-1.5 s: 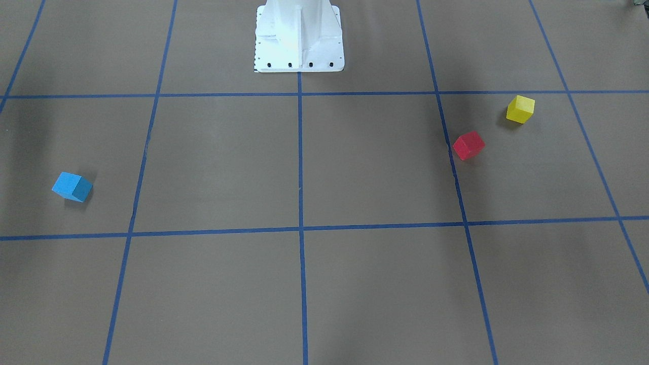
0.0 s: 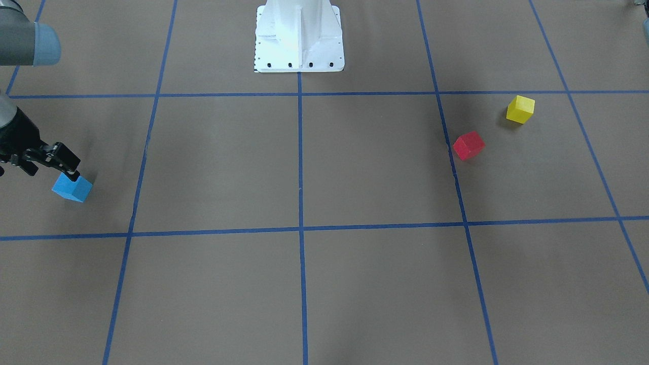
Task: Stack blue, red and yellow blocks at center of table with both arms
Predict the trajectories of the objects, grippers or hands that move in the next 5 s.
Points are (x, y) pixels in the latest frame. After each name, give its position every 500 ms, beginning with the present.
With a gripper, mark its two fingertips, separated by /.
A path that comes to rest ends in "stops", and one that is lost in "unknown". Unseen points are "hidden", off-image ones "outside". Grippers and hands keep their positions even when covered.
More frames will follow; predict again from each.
blue block: (72, 187) (72, 187) (72, 187) (106, 189) (167, 193) (228, 189) (288, 179) (301, 175) stops
robot's left gripper: outside outside outside outside outside outside outside outside outside/(646, 144) (592, 163)/(555, 157) (506, 149)/(475, 154)
robot's right gripper: (77, 187)/(38, 183) (80, 195)/(43, 191) (81, 199)/(47, 195) (90, 202)/(69, 200) (162, 208)/(139, 209) (254, 192)/(232, 195) (313, 182)/(292, 184) (314, 179)/(292, 180) (294, 198)/(253, 199) (177, 235)/(127, 242) (53, 236)/outside

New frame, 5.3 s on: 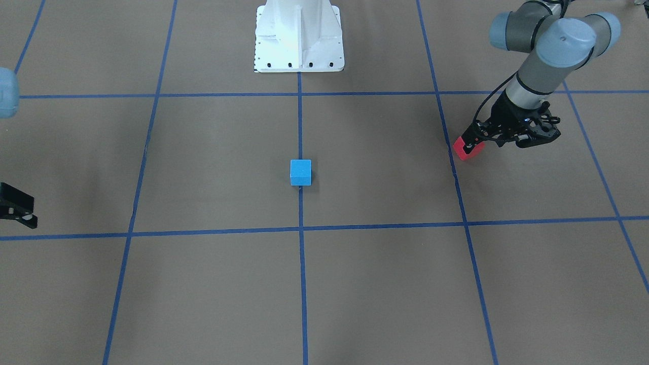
red block: (469, 145) (466, 145) (464, 145) (461, 145) (402, 155) (344, 164) (303, 169) (301, 166) (299, 163) (302, 161) (304, 160)
robot's left gripper: (489, 144)/(460, 151) (485, 144)/(456, 153) (474, 146)/(453, 152) (455, 142)/(437, 146) (389, 150)/(368, 153) (329, 170)/(307, 171) (313, 174)/(291, 173) (312, 172)/(290, 170) (309, 167)/(288, 166) (312, 165)/(291, 164) (313, 164)/(292, 163)
robot's right gripper: (11, 231)/outside outside outside outside outside outside stops

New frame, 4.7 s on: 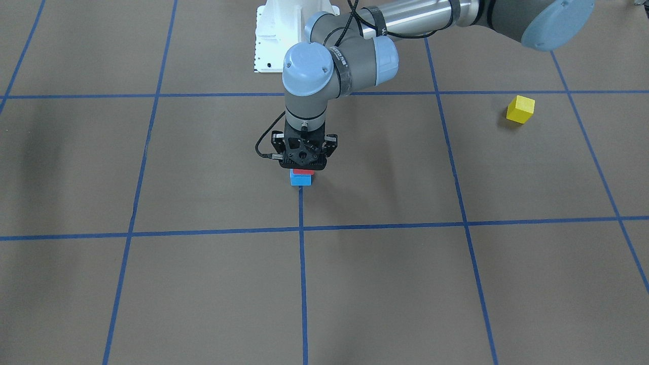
robot's left gripper: (314, 165)/(293, 163) (312, 164)/(291, 163) (311, 164)/(290, 163) (310, 164)/(289, 163) (309, 163)/(288, 163) (313, 163)/(284, 162) (326, 155)/(289, 153) (408, 129)/(370, 123) (520, 114)/(482, 105) (557, 107)/(523, 97) (556, 106)/(524, 98)

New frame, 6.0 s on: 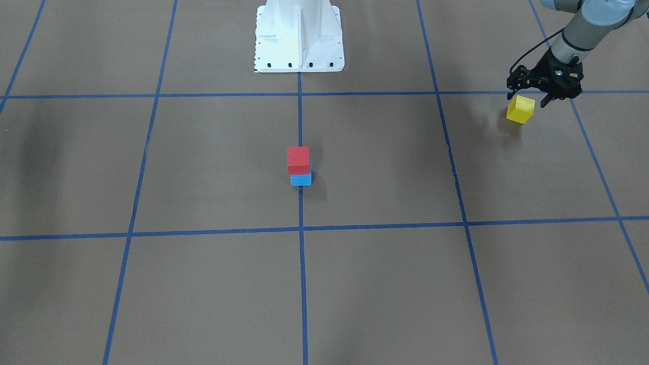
yellow block: (520, 109) (519, 109) (517, 109) (480, 125) (435, 144) (392, 161) (356, 163) (319, 165) (298, 163) (298, 154) (298, 146)
robot's left gripper: (539, 109)/(508, 102) (533, 116)/(503, 109) (524, 116)/(505, 111) (509, 113)/(492, 108) (462, 140)/(441, 136) (398, 170)/(375, 167) (336, 190)/(311, 188) (310, 179)/(286, 178) (311, 164)/(288, 163) (310, 151)/(287, 151) (310, 153)/(288, 152)

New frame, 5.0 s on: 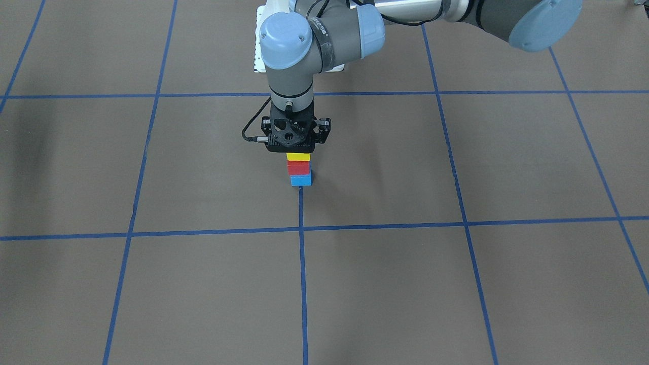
robot's left gripper: (310, 153)/(288, 152) (310, 153)/(288, 152) (310, 153)/(287, 153) (310, 154)/(288, 153) (316, 153)/(281, 151) (332, 150)/(291, 147) (482, 160)/(437, 149) outside/(614, 130) outside outside outside

